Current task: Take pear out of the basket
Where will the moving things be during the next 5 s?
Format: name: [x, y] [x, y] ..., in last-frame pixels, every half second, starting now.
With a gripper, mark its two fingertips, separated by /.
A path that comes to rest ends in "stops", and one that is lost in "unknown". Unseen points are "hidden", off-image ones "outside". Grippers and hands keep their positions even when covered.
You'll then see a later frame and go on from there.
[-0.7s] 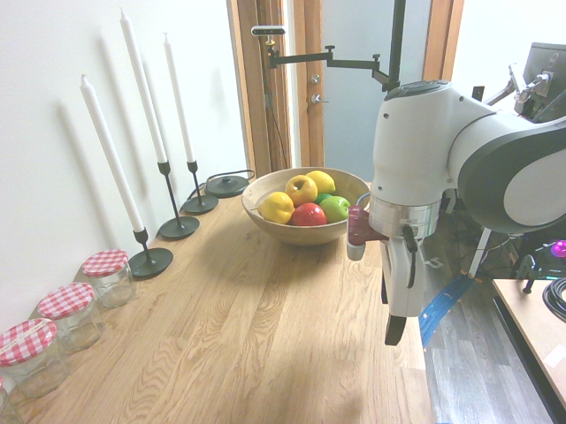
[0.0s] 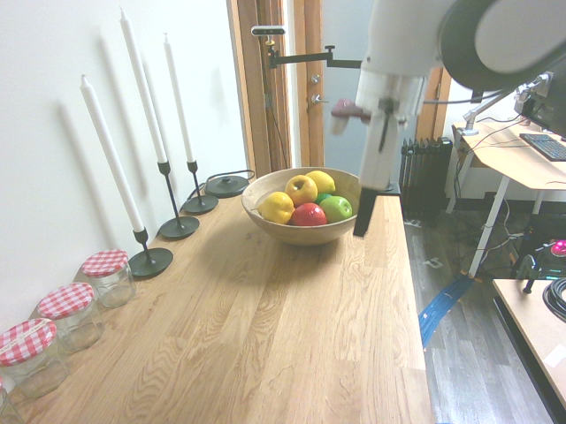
yellow apple-shaped fruit: [301, 191] [301, 191] [301, 191] [301, 191] [296, 176] [288, 158] [281, 140] [277, 168] [279, 207] [284, 246] [288, 285]
gripper: [361, 211]/[357, 234] [327, 163]/[314, 176] [307, 168]/[291, 178] [307, 179]/[291, 189] [307, 185]/[292, 196] [306, 185]/[292, 194] [287, 142]/[275, 148] [273, 148]/[263, 162] [286, 240]/[277, 262] [288, 274]/[278, 299] [288, 275]/[278, 300]

